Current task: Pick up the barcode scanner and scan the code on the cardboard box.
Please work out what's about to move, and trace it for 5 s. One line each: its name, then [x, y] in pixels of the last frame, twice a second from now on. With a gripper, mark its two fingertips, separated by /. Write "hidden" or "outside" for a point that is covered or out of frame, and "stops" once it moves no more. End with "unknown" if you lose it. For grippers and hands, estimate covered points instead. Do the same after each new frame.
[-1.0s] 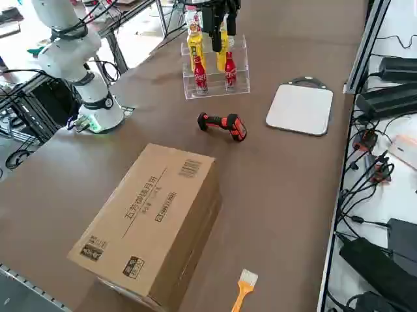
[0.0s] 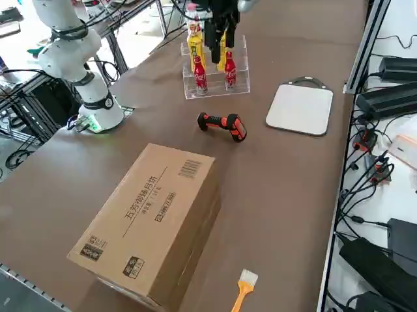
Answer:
red and black barcode scanner: [224, 125] [224, 125] [224, 125] [224, 125] [224, 125] [224, 123] [225, 118] [226, 113] [214, 102] [195, 102] [166, 137]
black robot gripper: [216, 62]/[230, 47] [216, 85]/[228, 71] [216, 108]/[227, 95] [216, 126]/[225, 114] [218, 130]/[224, 120] [219, 132]/[224, 124] [221, 127]/[225, 119] [223, 122]/[227, 114] [210, 113]/[215, 105] [190, 114]/[195, 105] [160, 149]/[167, 139]

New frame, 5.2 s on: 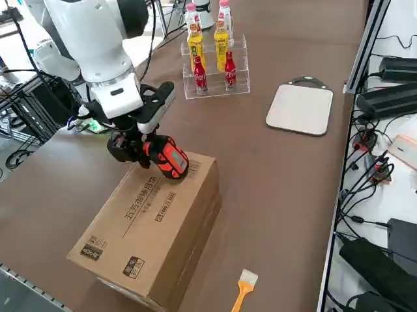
red and black barcode scanner: [151, 154] [156, 150] [161, 145] [166, 140] [200, 107] [217, 97] [218, 111] [219, 121] stops
black robot gripper: [146, 167]/[152, 155] [151, 162]/[157, 151] [156, 158]/[162, 147] [160, 153]/[166, 143] [195, 120]/[200, 111] [213, 109]/[218, 100] [215, 121]/[219, 113] [216, 130]/[220, 122] [216, 131]/[222, 121] [214, 105]/[224, 93] [213, 70]/[225, 56]

